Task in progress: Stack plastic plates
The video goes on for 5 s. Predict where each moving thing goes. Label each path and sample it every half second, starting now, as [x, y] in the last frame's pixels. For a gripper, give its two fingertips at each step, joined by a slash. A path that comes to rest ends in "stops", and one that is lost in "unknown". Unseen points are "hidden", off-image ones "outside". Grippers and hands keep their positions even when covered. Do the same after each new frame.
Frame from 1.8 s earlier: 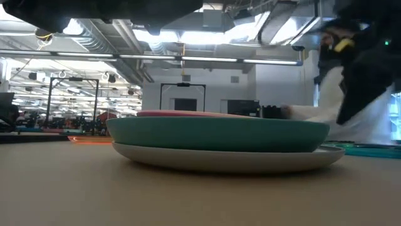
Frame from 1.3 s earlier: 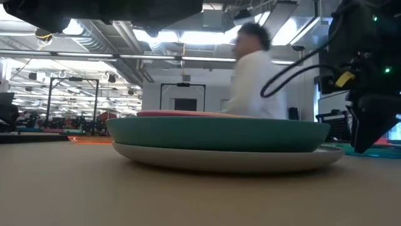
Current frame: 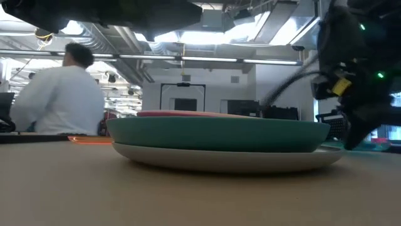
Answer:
translucent teal plate: [351, 145] [321, 122] [280, 101] [243, 79] [228, 86] [222, 101] hidden hidden hidden hidden hidden
robot's left gripper: [200, 20]/[202, 15] [181, 21]/[180, 15] [181, 27]/[180, 22] [180, 32]/[181, 28] stops
robot's right gripper: [346, 145]/[346, 145] [323, 118]/[323, 118] [287, 90]/[287, 90] [257, 45]/[257, 45] [252, 78]/[252, 78] [248, 81]/[248, 81] [253, 97]/[244, 96] [276, 60]/[268, 59] [294, 76]/[291, 75] [303, 116]/[304, 113] [312, 139]/[314, 136]

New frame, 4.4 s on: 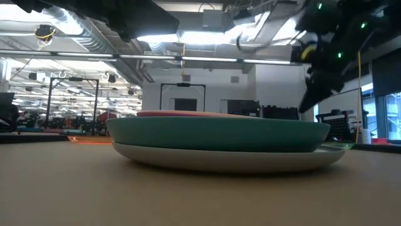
translucent green plate: [326, 146] [326, 146] [319, 146] [311, 145] [299, 141] [268, 120] [239, 85] [229, 71] [227, 93] [223, 98] hidden
robot's right gripper: [300, 110]/[300, 107] [312, 136]/[314, 133] [311, 148]/[313, 145] [312, 148]/[312, 148] [293, 139]/[293, 139] [272, 114]/[272, 114] [252, 66]/[252, 66] [264, 38]/[263, 38] [263, 81]/[263, 81] [259, 85]/[251, 86] [314, 75]/[296, 79]

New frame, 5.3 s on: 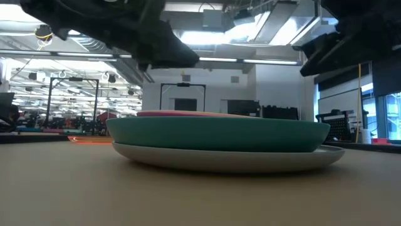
translucent pink plate: hidden hidden hidden hidden hidden hidden [211, 114] [217, 83] [217, 85] [218, 99] [219, 103]
robot's left gripper: [196, 65]/[200, 61] [215, 82]/[219, 80] [205, 95]/[208, 96] [198, 130]/[200, 133] [196, 139]/[197, 142] [197, 146]/[197, 146] [215, 104]/[215, 104] [215, 60]/[215, 60] [201, 51]/[201, 51] [206, 81]/[205, 81] [200, 86]/[195, 81]
robot's right gripper: [317, 70]/[304, 74] [310, 56]/[296, 62] [306, 55]/[295, 65] [299, 77]/[291, 84] [298, 77]/[291, 84] [298, 82]/[291, 88] [299, 84]/[292, 90] [295, 82]/[289, 88] [293, 84]/[288, 90] [294, 86]/[289, 91] [296, 89]/[291, 95]

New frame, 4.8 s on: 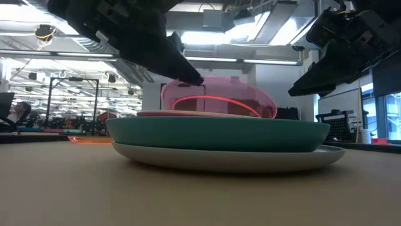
translucent orange plate: [100, 140] [100, 140] [100, 140] [100, 140] [100, 140] [100, 140] [100, 140] [100, 140] [100, 140] [126, 126] [151, 111]
robot's left gripper: [204, 86]/[201, 84] [182, 70]/[175, 64] [154, 93]/[152, 94] [133, 106]/[134, 109] [123, 112]/[124, 116] [110, 138]/[111, 142] [110, 139]/[112, 143] [111, 130]/[113, 134] [100, 141]/[102, 145] [103, 144]/[103, 144] [126, 133]/[126, 133]
robot's right gripper: [294, 87]/[290, 92] [296, 89]/[291, 95] [296, 90]/[292, 95] [299, 96]/[295, 101] stops

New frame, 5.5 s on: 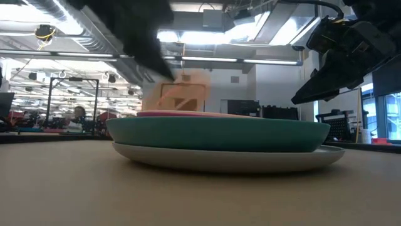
translucent orange plate: [177, 97] [212, 62] [219, 86] hidden hidden hidden hidden hidden hidden hidden hidden
robot's left gripper: [175, 84]/[175, 84] [191, 35]/[190, 34] [193, 74]/[190, 71] [174, 80]/[169, 76] [175, 71]/[175, 71] [154, 65]/[154, 64] [127, 69]/[127, 68] [119, 62]/[119, 62] [111, 57]/[111, 56] [112, 62]/[112, 62] [112, 62]/[112, 62]
robot's right gripper: [296, 96]/[293, 101] [298, 96]/[294, 101] [297, 95]/[294, 101] [299, 96]/[296, 102] [294, 82]/[291, 88] [293, 60]/[292, 62] [310, 50]/[309, 50] [320, 55]/[320, 55] stops

